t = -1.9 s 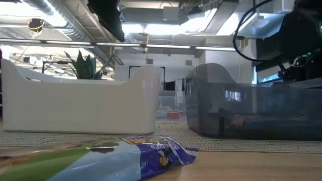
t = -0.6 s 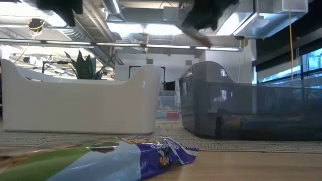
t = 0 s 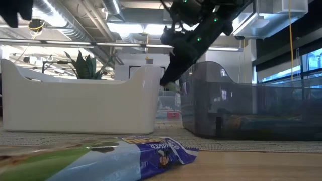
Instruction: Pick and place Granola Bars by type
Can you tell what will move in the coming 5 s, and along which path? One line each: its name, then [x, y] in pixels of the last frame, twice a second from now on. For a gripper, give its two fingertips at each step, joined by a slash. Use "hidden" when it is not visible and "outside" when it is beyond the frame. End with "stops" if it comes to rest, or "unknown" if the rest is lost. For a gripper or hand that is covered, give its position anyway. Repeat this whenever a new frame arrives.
green and red granola bar: [177, 89] [174, 100] [171, 110] [169, 118] stops
orange and blue granola bar: hidden hidden hidden hidden hidden hidden hidden hidden hidden [211, 12] [237, 45]
robot's left gripper: [14, 28]/[26, 21] outside outside outside outside outside outside [68, 18]/[73, 11] outside [208, 5]/outside [236, 53]/[241, 47]
robot's right gripper: [161, 84]/[162, 85] [161, 92]/[163, 93] [161, 92]/[162, 93] [161, 92]/[164, 94] [162, 92]/[165, 95] [162, 91]/[165, 94] [168, 68]/[170, 73] [201, 34]/[202, 47] [257, 1]/[255, 23] outside outside

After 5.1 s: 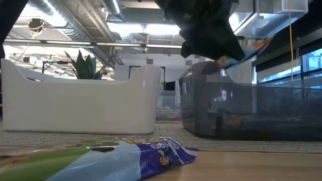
orange and blue granola bar: [243, 53] [239, 89] [248, 95] [262, 112] [262, 112] [262, 111] [262, 109] [258, 112] [255, 115] stops
red and light blue granola bar: hidden hidden hidden hidden hidden hidden hidden hidden [201, 9] [171, 49] [175, 87]
robot's left gripper: [235, 62]/[241, 57] [233, 96]/[241, 92] [238, 93]/[245, 89] [235, 94]/[248, 86] [237, 10]/outside outside outside outside outside outside [85, 14]/outside
robot's right gripper: outside outside outside outside outside outside outside outside outside [160, 44]/[158, 46] [169, 87]/[169, 86]

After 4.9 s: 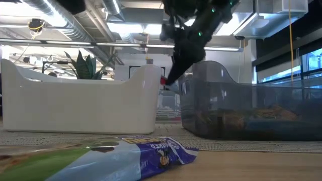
red and light blue granola bar: [175, 86] [177, 94] [176, 95] [171, 109] stops
robot's left gripper: [82, 14]/outside [88, 16]/outside [72, 10]/outside [94, 11]/outside [109, 17]/outside [126, 43]/outside [118, 107]/[160, 80] [97, 158]/[130, 169] outside outside [105, 111]/[117, 106]
robot's right gripper: [167, 83]/[166, 83] [174, 94]/[173, 93] [174, 94]/[173, 93] [172, 69]/[173, 71] outside outside outside outside outside outside outside

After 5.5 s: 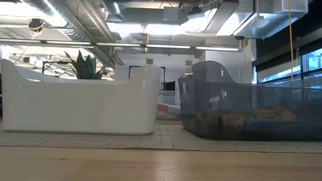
purple, blue and green granola bar: hidden [90, 15] [78, 65] [95, 88] hidden hidden hidden hidden hidden hidden hidden
robot's left gripper: outside [113, 8]/[112, 6] [95, 71]/[93, 71] [111, 93]/[109, 95] [104, 96]/[99, 96] [128, 28]/[124, 21] outside [103, 24]/[101, 18] [88, 41]/[87, 34] [86, 50]/[84, 43] [87, 53]/[86, 46]
robot's right gripper: outside outside outside outside outside outside outside outside/[226, 13] [254, 16]/[245, 32] [256, 24]/[248, 37] [252, 34]/[246, 45]

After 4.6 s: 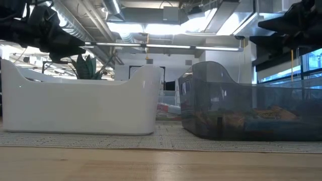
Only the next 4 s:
robot's left gripper: [86, 51]/[85, 45] [89, 56]/[88, 50] [89, 57]/[89, 52] stops
robot's right gripper: [257, 25]/[249, 39] [251, 37]/[245, 48] [250, 46]/[245, 55] stops

